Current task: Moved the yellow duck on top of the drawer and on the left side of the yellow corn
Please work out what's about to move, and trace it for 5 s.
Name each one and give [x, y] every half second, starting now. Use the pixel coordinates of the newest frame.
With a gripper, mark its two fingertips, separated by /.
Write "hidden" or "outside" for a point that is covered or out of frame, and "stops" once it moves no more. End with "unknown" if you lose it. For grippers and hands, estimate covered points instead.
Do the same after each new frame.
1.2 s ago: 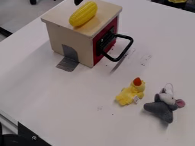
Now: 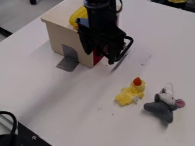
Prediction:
yellow plush duck: [131, 92] [131, 92] [132, 88] [133, 77] [135, 65] hidden hidden hidden hidden hidden [53, 6]
black robot gripper: [88, 54]/[111, 64] [101, 74]/[123, 87] [111, 83]/[130, 97] [117, 78]/[131, 87] [123, 72]/[131, 78] outside outside outside [50, 0]/[55, 4] [46, 6]/[51, 10] [41, 13]/[50, 16]

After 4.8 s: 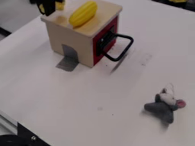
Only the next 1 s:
yellow plush duck: [52, 4] [54, 10] [54, 11]
black robot gripper: [42, 13]/[47, 16] [40, 13]/[53, 17] outside

